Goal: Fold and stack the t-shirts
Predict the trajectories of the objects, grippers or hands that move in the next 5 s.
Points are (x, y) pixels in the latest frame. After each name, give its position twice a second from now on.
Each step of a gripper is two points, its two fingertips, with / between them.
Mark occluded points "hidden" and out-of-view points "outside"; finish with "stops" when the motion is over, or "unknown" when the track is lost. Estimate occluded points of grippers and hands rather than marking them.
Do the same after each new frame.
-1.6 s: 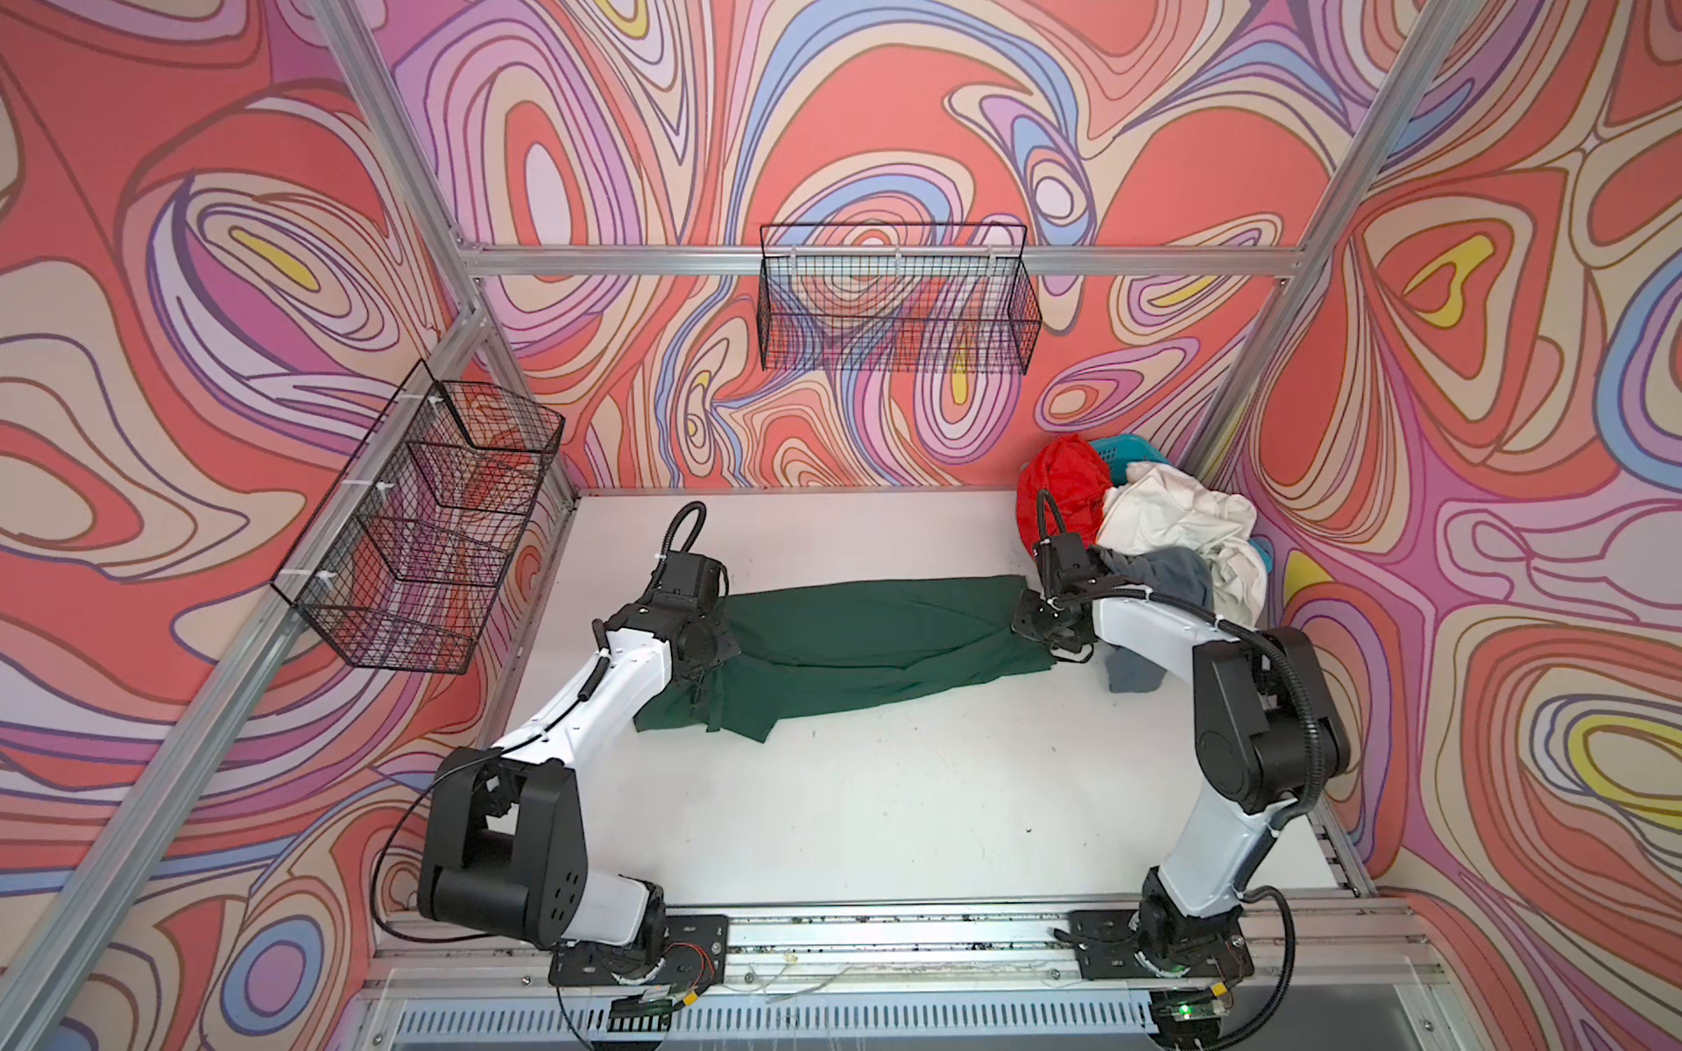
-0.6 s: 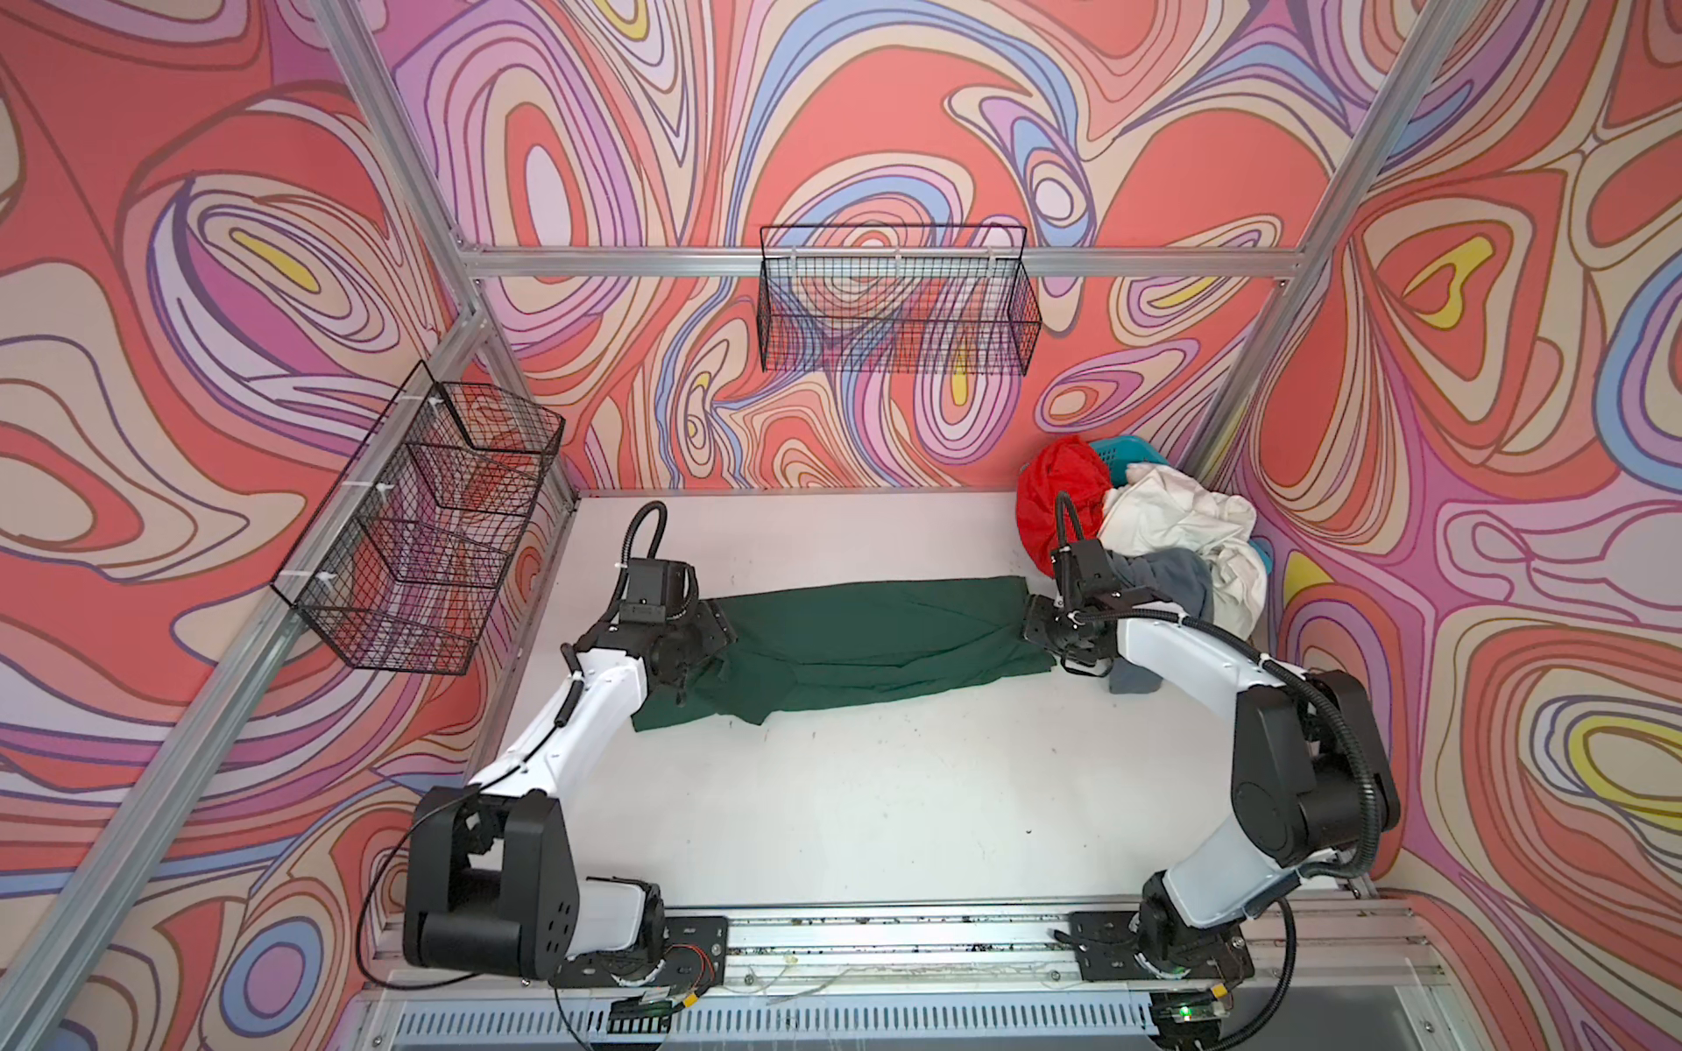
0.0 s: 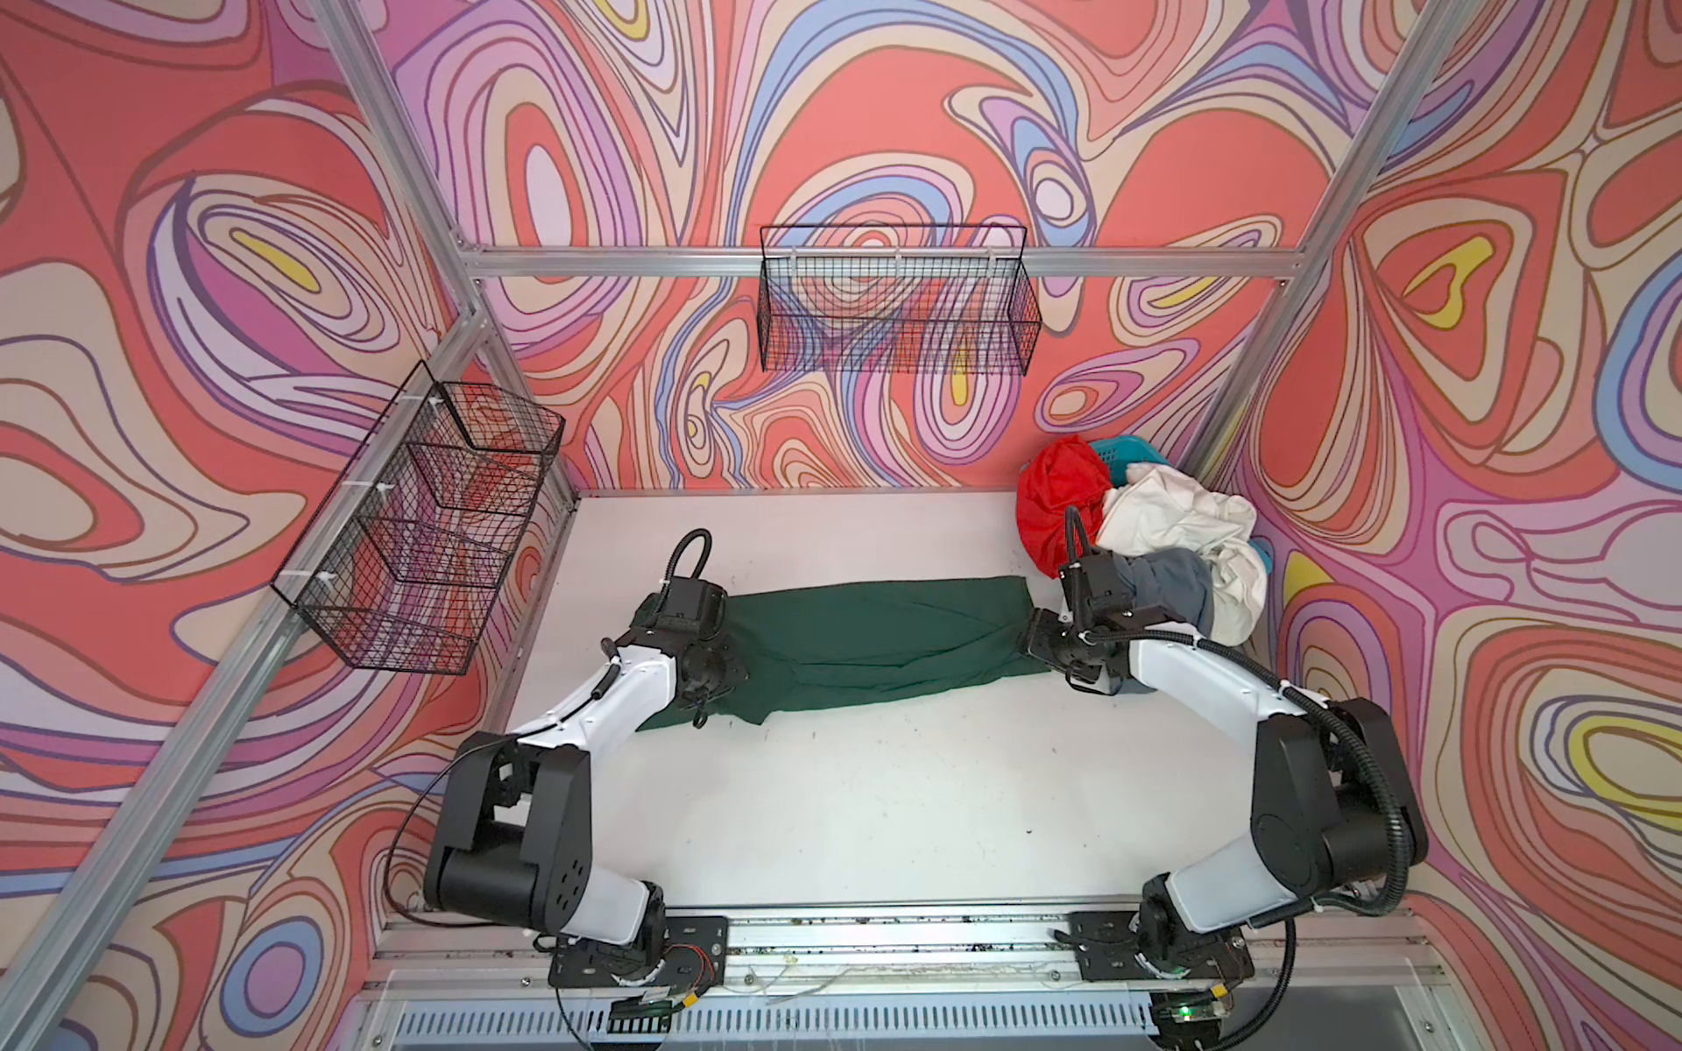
robot's left gripper: (726, 678)/(728, 677) (726, 619)/(726, 619) (725, 592)/(725, 592) (708, 570)/(717, 563) (707, 610)/(739, 594) (729, 673)/(755, 660) (752, 670)/(752, 670) (758, 639)/(758, 639) (759, 602)/(759, 602) stops
robot's right gripper: (1019, 641)/(1057, 657) (990, 645)/(1028, 655) (920, 665)/(959, 661) (905, 661)/(942, 657) (907, 650)/(946, 648) (933, 650)/(972, 651) (947, 652)/(986, 656) (953, 654)/(993, 658) (971, 660)/(1013, 663) (966, 652)/(1004, 656) (959, 614)/(997, 618)

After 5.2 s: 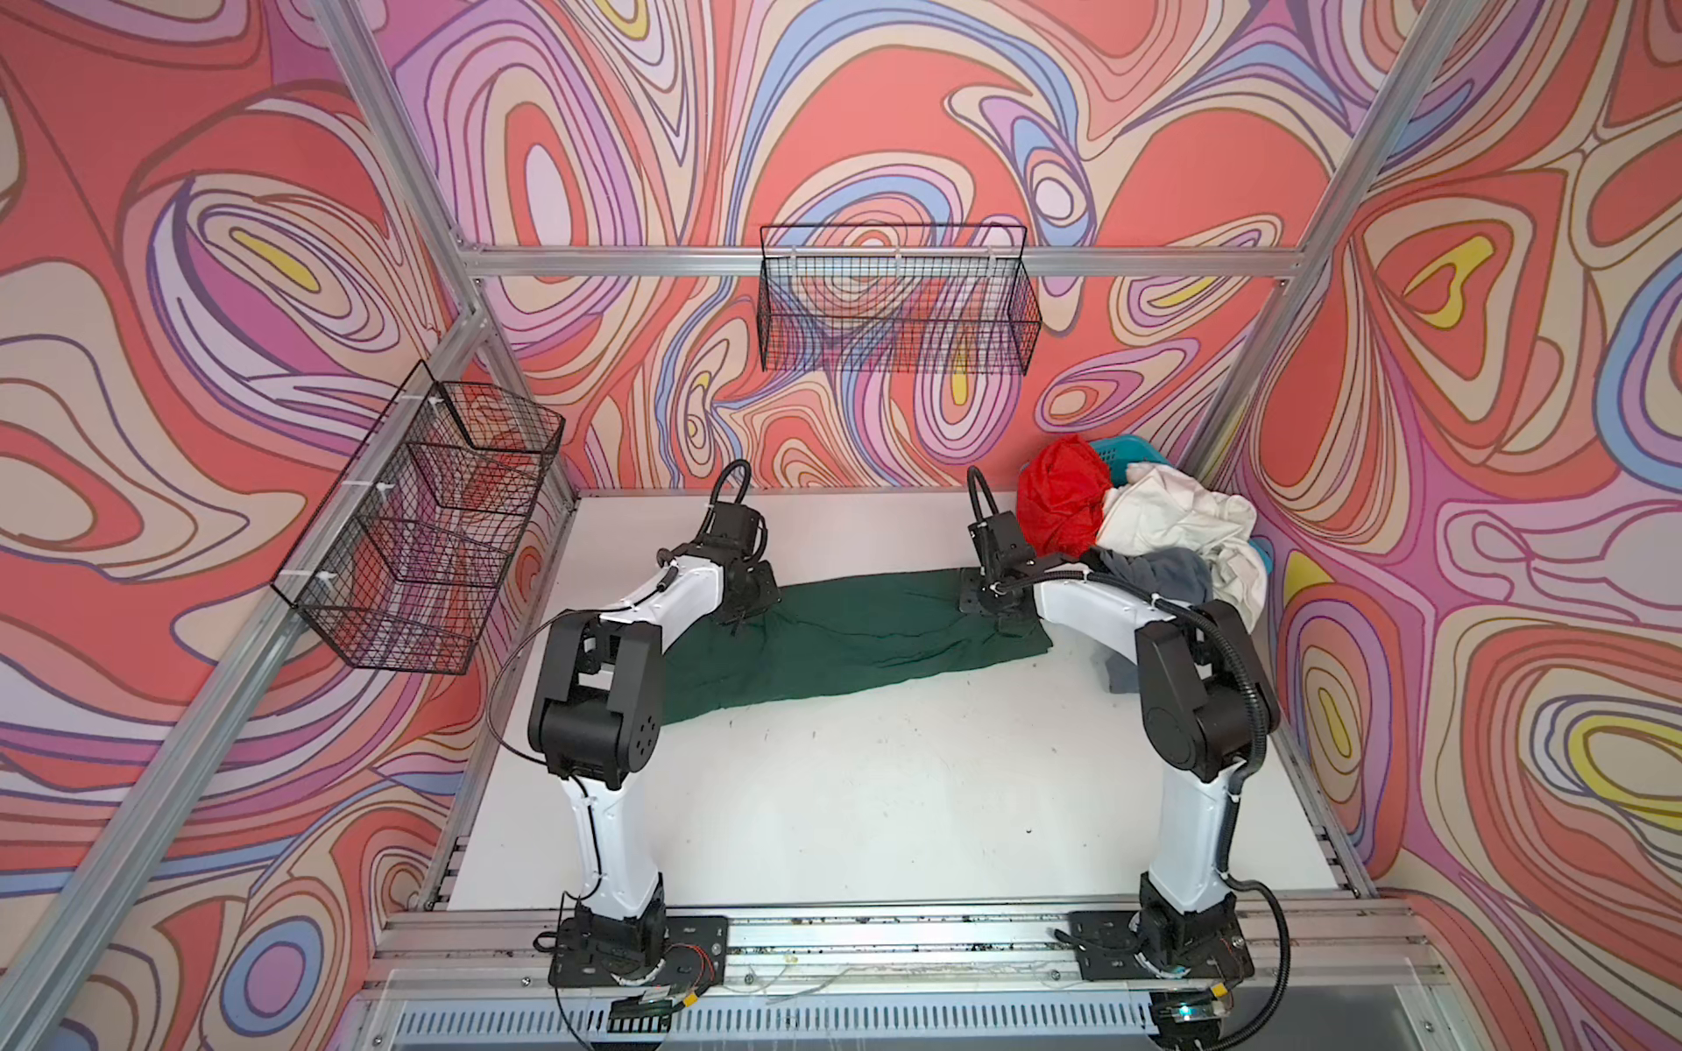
robot's left gripper: (760, 602)/(760, 602) (761, 602)/(761, 602) (763, 602)/(763, 602) (764, 600)/(764, 600) (764, 599)/(764, 599) (762, 599)/(762, 599) (756, 597)/(756, 597) (750, 585)/(762, 580) (717, 587)/(768, 569) (688, 661)/(730, 647) (686, 678)/(717, 667)
robot's right gripper: (960, 596)/(998, 601) (1002, 569)/(1040, 579) (1011, 621)/(1038, 632) (1011, 626)/(1024, 632) (1019, 608)/(1019, 608) (1015, 594)/(1015, 594) (1014, 587)/(1020, 590) (999, 577)/(1046, 598) (995, 589)/(1036, 601) (958, 614)/(994, 620) (982, 602)/(1018, 610)

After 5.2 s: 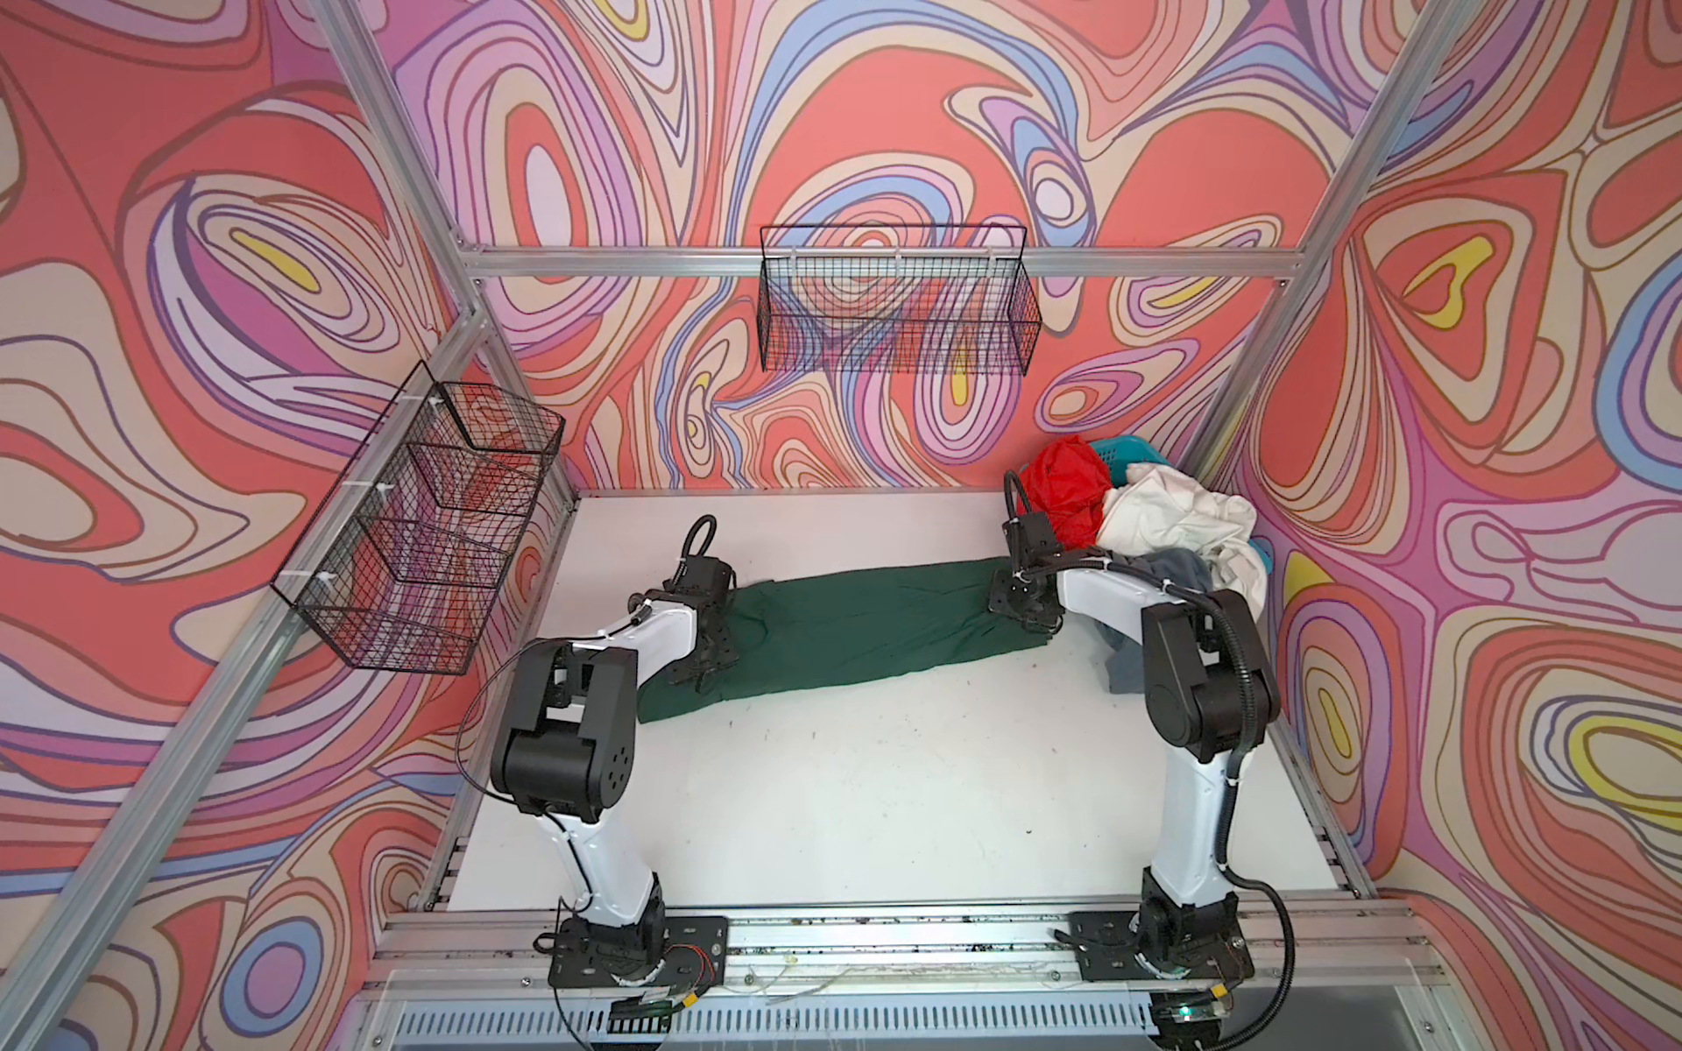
dark green t-shirt: (838, 631) (845, 631) (857, 628) (857, 630) (860, 636) (864, 641) (867, 645) (873, 652) (882, 664) (885, 680) (870, 678)
robot's left gripper: (686, 669)/(716, 658) (705, 616)/(731, 608) (730, 582)/(752, 574) (765, 549)/(783, 543) (760, 553)/(795, 543) (737, 566)/(781, 557) (740, 573)/(783, 565) (746, 566)/(786, 560) (766, 561)/(803, 556) (839, 565)/(874, 562) (872, 540)/(904, 536)
robot's right gripper: (991, 603)/(1027, 612) (1002, 626)/(1038, 636) (1004, 675)/(1042, 682) (952, 698)/(987, 702) (933, 739)/(977, 743) (917, 666)/(945, 664) (939, 680)/(968, 677) (960, 693)/(964, 692) (978, 728)/(981, 728) (949, 750)/(953, 750) (885, 745)/(893, 744)

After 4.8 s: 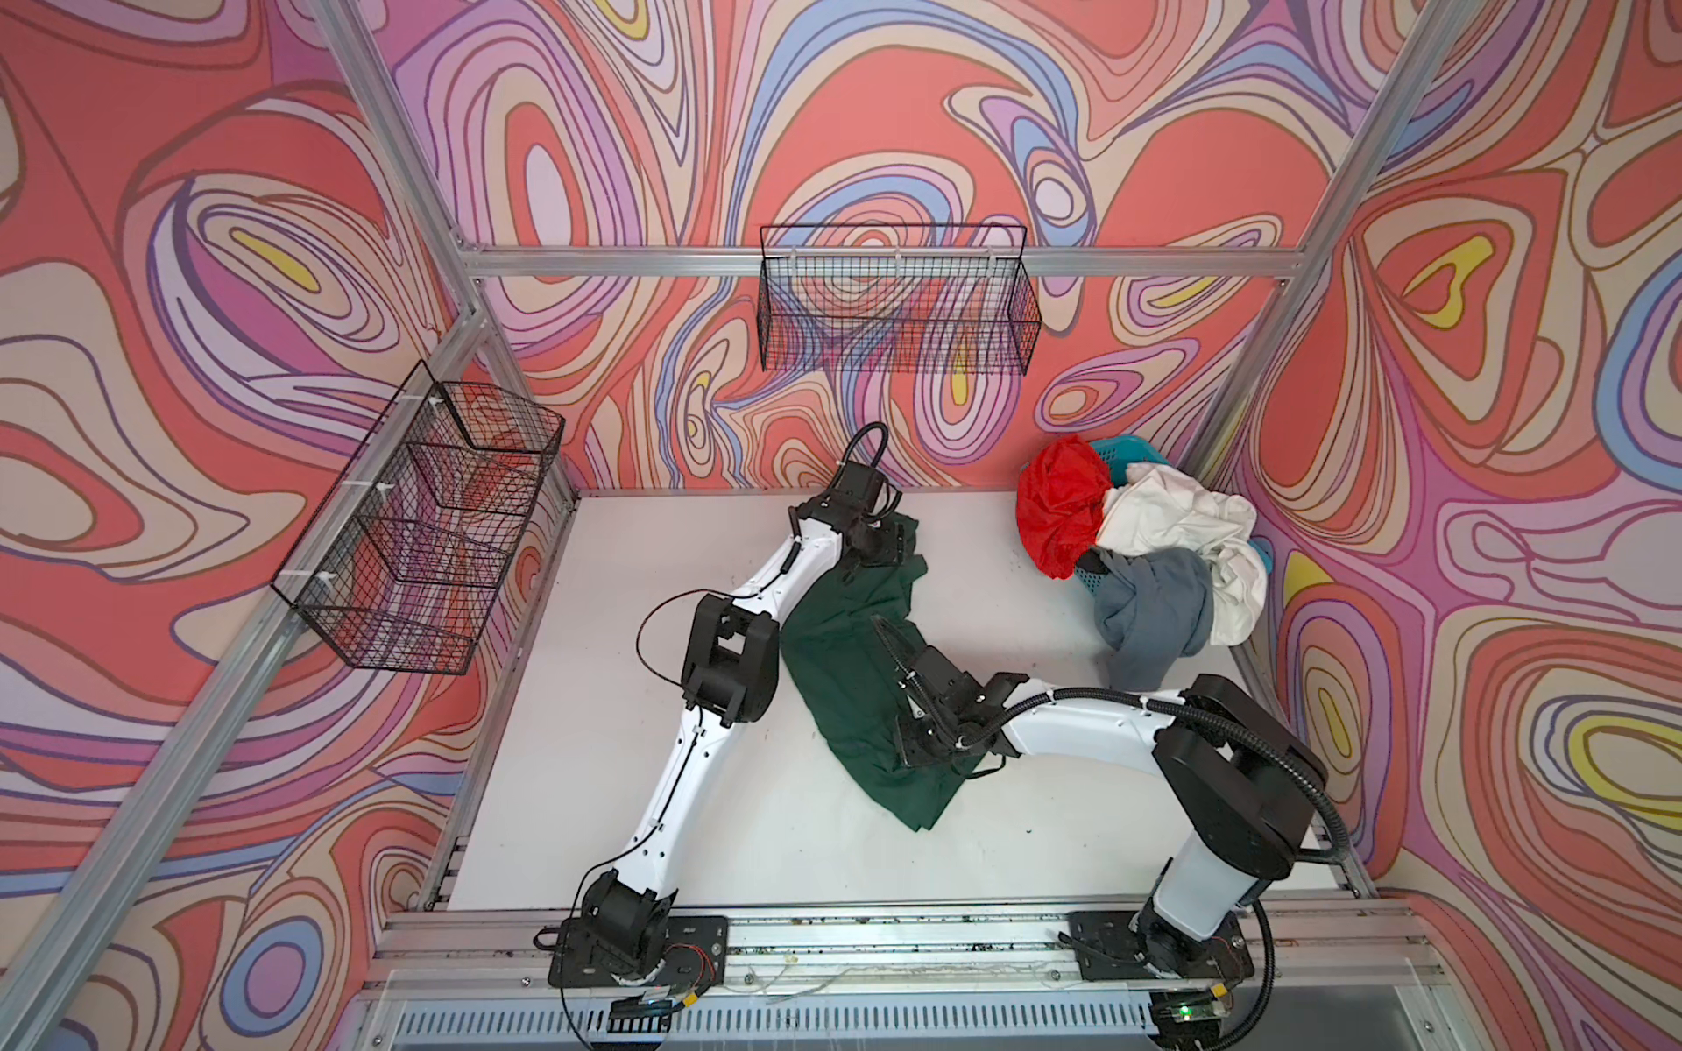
dark green t-shirt: (870, 678) (870, 678) (870, 678) (875, 678) (875, 677) (907, 662) stops
robot's left gripper: (872, 556)/(906, 553) (862, 535)/(899, 531) (822, 540)/(876, 538) (746, 599)/(804, 587) (754, 650)/(812, 639) (783, 699)/(839, 705) (812, 772)/(858, 789) (840, 800)/(880, 819) (849, 793)/(887, 809) (868, 799)/(874, 801) (859, 809)/(859, 809)
robot's right gripper: (903, 749)/(907, 748) (890, 748)/(918, 747) (897, 724)/(932, 722) (867, 602)/(895, 603) (860, 584)/(882, 585) (910, 562)/(940, 567) (962, 572)/(1000, 582) (971, 702)/(1001, 713) (957, 741)/(983, 750) stops

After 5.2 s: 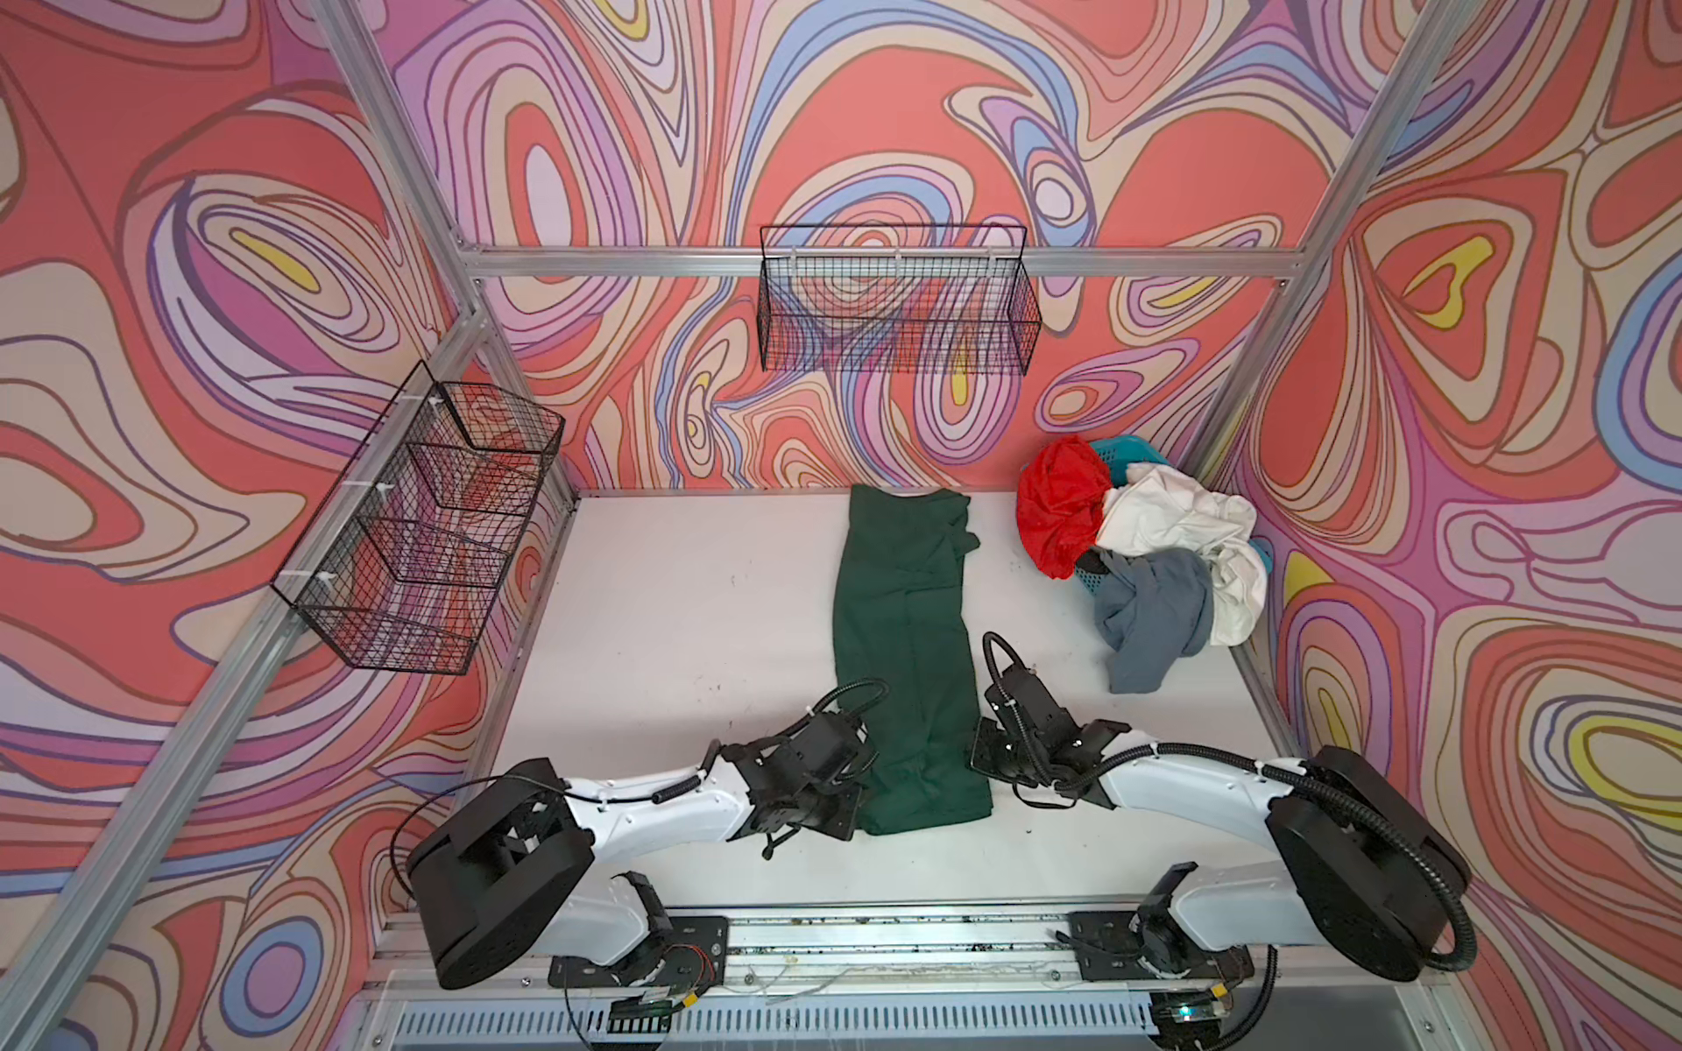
dark green t-shirt: (909, 662) (909, 665) (909, 665) (909, 665) (908, 660) (907, 645) (907, 626) (906, 607) stops
robot's left gripper: (854, 812)/(854, 812) (853, 813)/(853, 813) (854, 812)/(854, 812) (849, 811)/(849, 811) (846, 802)/(846, 802) (836, 769)/(836, 769) (834, 722)/(834, 722) (845, 663)/(845, 663) (855, 614)/(855, 614) (862, 591)/(862, 591) (817, 585)/(862, 585)
robot's right gripper: (968, 750)/(969, 750) (963, 748)/(987, 757) (963, 782)/(976, 787) (978, 792)/(978, 792) (973, 785)/(973, 785) (964, 753)/(964, 753) (951, 732)/(951, 732) (956, 671)/(956, 671) (951, 632)/(951, 632) (951, 621)/(956, 624) (959, 608)/(983, 623)

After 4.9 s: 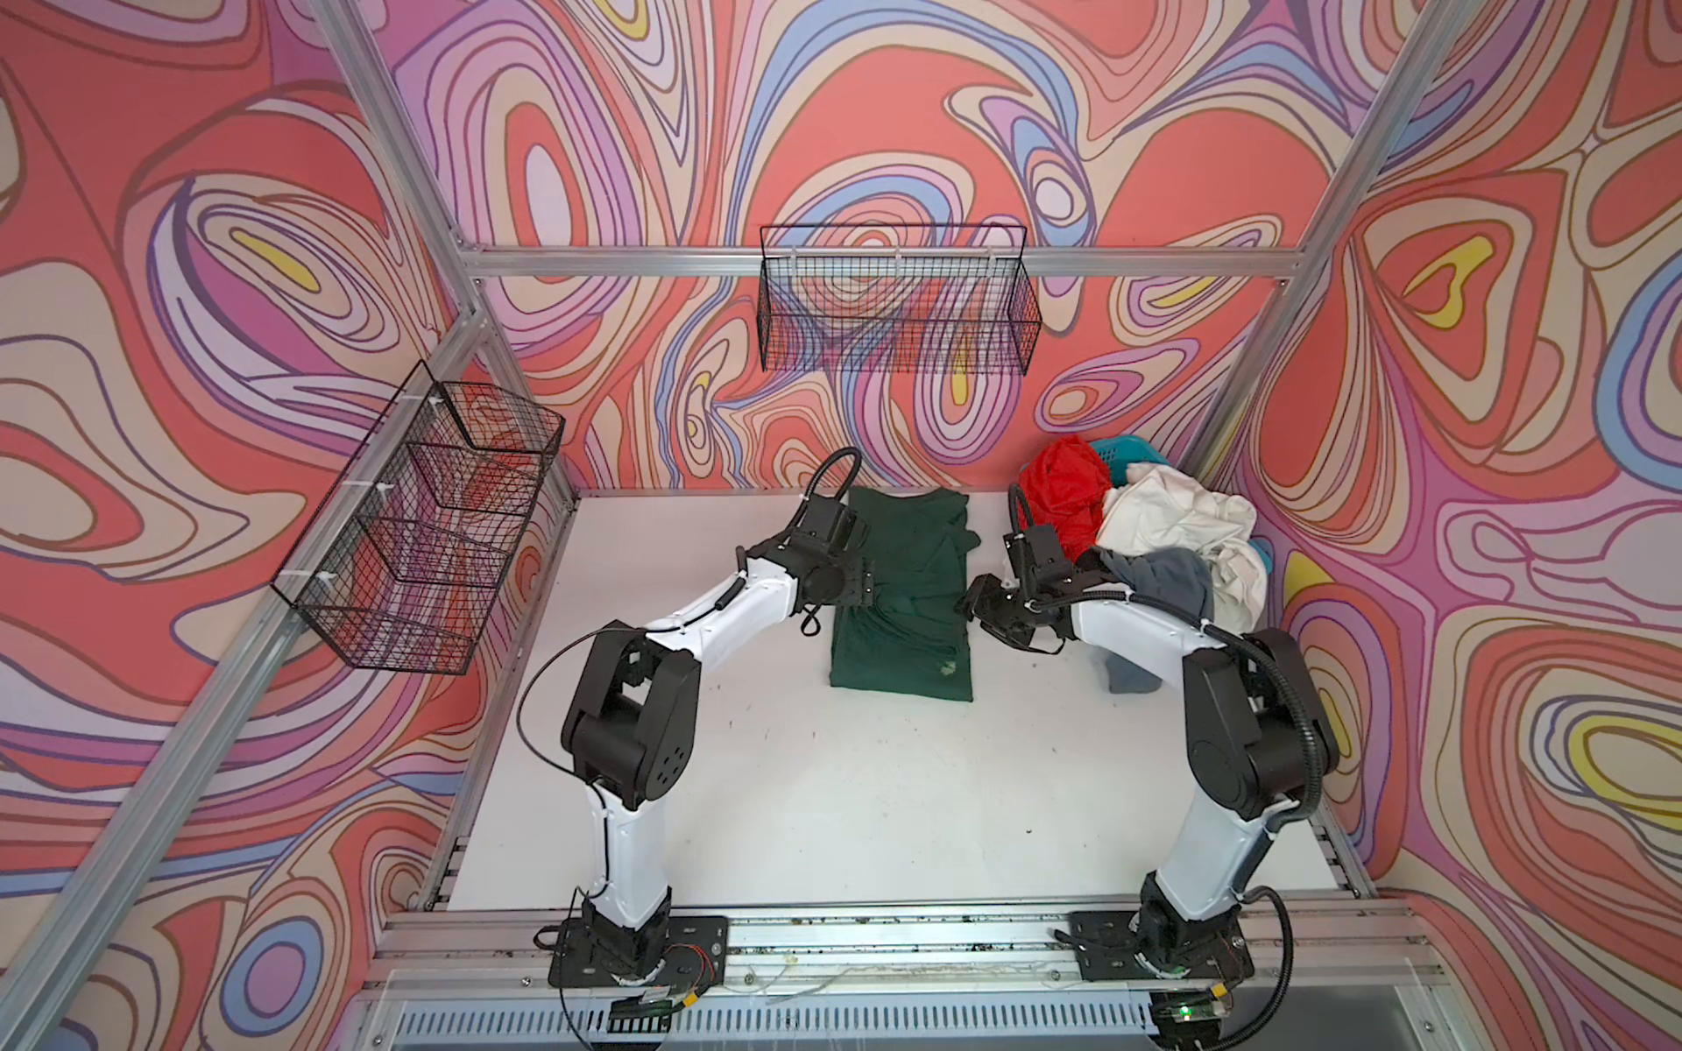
dark green t-shirt: (904, 596) (904, 595) (905, 593) (907, 591) (907, 591) (907, 591) (904, 591) (904, 592) (900, 599) (892, 627) (885, 657)
robot's left gripper: (820, 584)/(867, 584) (821, 640)/(851, 640) (833, 675)/(858, 677) (837, 672)/(854, 673) (835, 672)/(853, 674) (815, 674)/(851, 675) (823, 688)/(853, 681) (847, 679)/(847, 679) (843, 672)/(843, 672) (832, 702)/(832, 702) (806, 719)/(806, 719)
robot's right gripper: (956, 608)/(983, 625) (911, 652)/(927, 658) (898, 630)/(913, 634) (895, 600)/(909, 603) (935, 567)/(967, 576) (963, 642)/(993, 657) (948, 677)/(969, 690) (958, 687)/(958, 687) (961, 675)/(961, 675) (957, 690)/(957, 690) (949, 712)/(949, 712)

